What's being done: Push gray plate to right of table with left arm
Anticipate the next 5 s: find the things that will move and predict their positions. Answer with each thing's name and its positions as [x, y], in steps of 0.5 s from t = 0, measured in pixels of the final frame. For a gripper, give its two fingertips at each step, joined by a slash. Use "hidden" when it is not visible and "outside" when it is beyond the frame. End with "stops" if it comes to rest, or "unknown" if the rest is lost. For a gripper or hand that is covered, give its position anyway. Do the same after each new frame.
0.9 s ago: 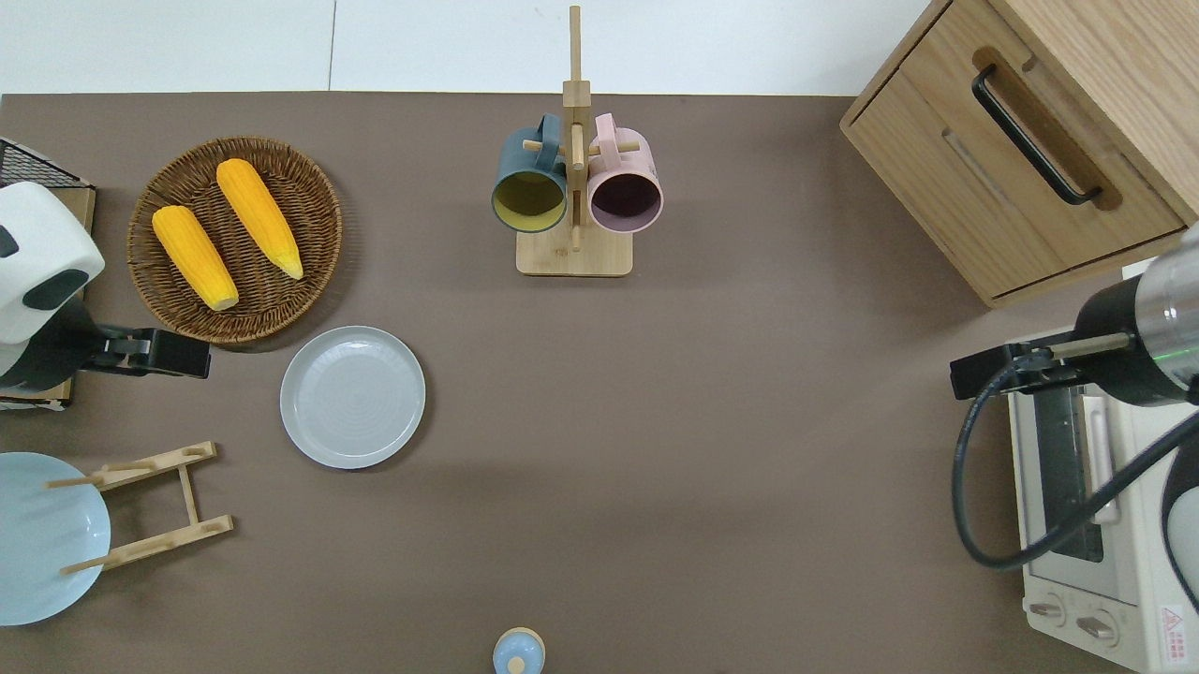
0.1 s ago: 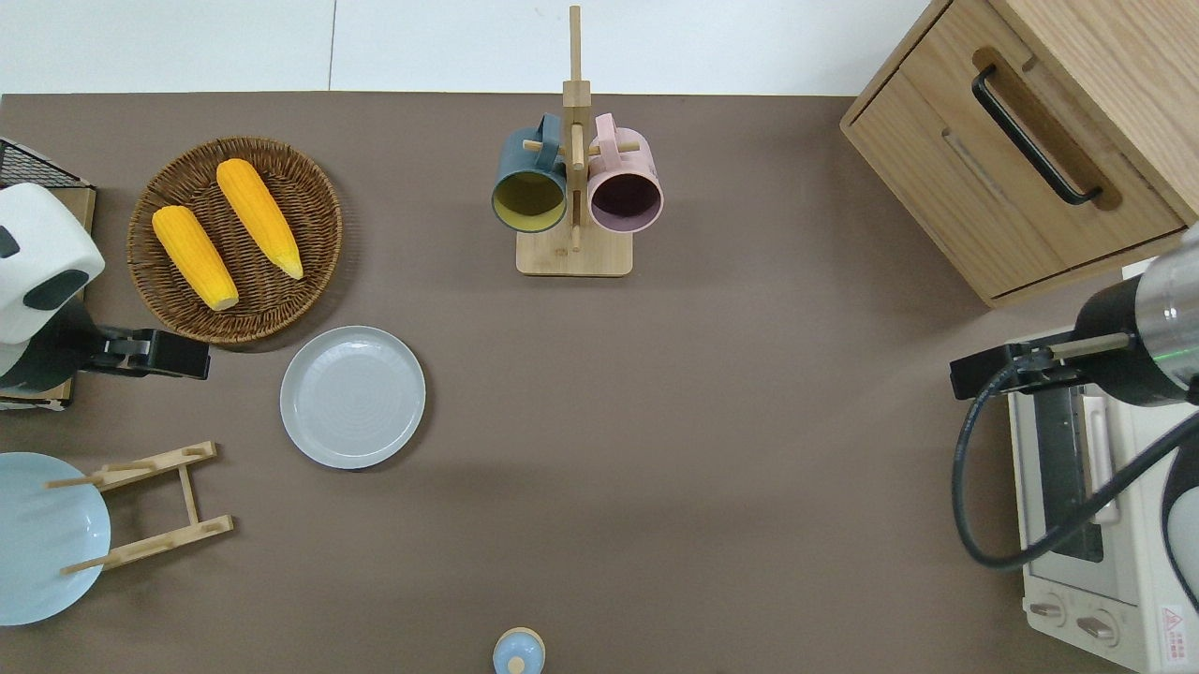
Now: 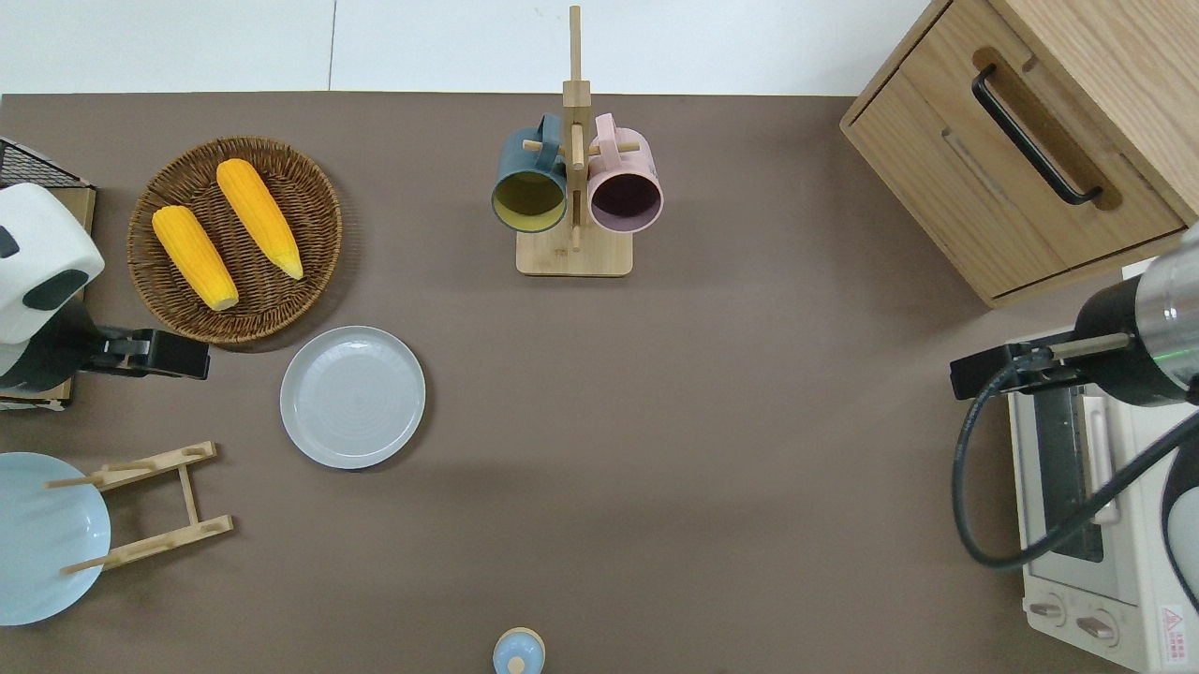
gray plate: [352, 397] [352, 397] [352, 397] [352, 397] [352, 397] [352, 397] [352, 397] [352, 400] [356, 409] [372, 412] [452, 416]
robot's left gripper: [201, 368]/[100, 363] [209, 379]/[111, 374] [239, 371]/[150, 368] [260, 381]/[179, 380] [290, 402]/[218, 402] [303, 415]/[234, 415] [308, 414]/[241, 415] [298, 414]/[267, 415] [286, 411]/[283, 411] [305, 411]/[303, 411] [386, 418]/[384, 418]

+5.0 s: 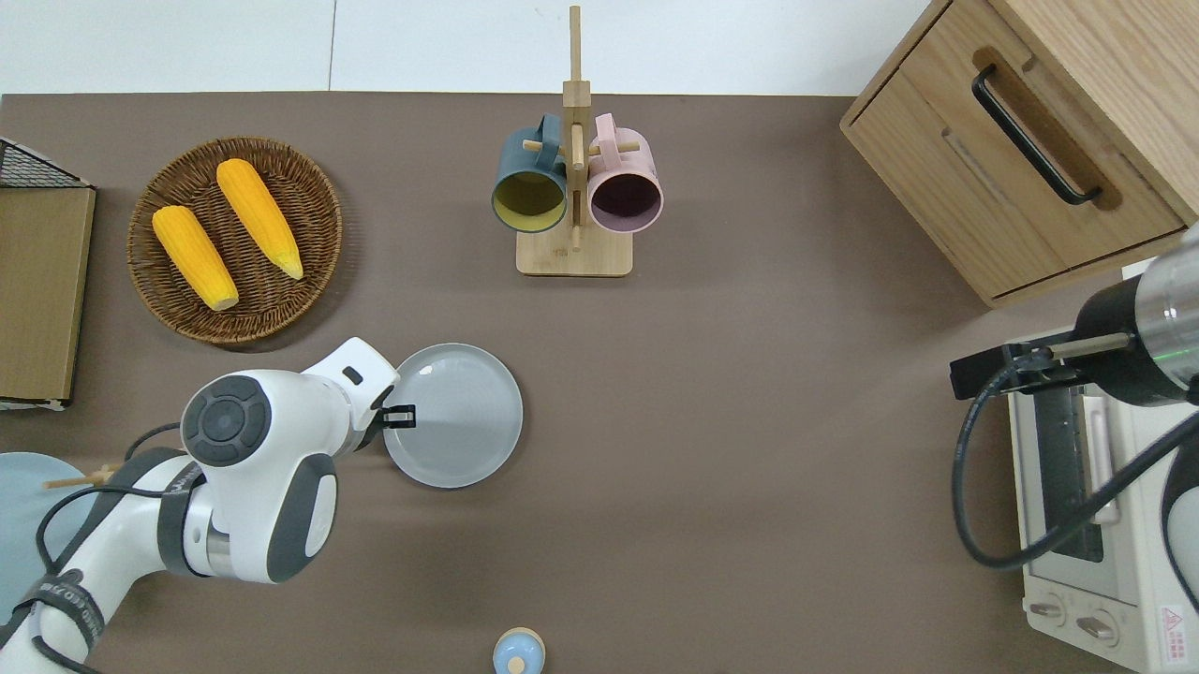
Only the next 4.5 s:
gray plate: [452, 416] [536, 421] [636, 438] [711, 455] [757, 465] [776, 468] stops
robot's left gripper: [386, 418]/[384, 418] [474, 428]/[472, 428] [576, 450]/[574, 450] [646, 470]/[644, 471] [703, 482]/[701, 483] [726, 481]/[698, 489] [725, 462]/[659, 477] [622, 439]/[545, 451] [510, 432]/[423, 439] [394, 417]/[297, 418]

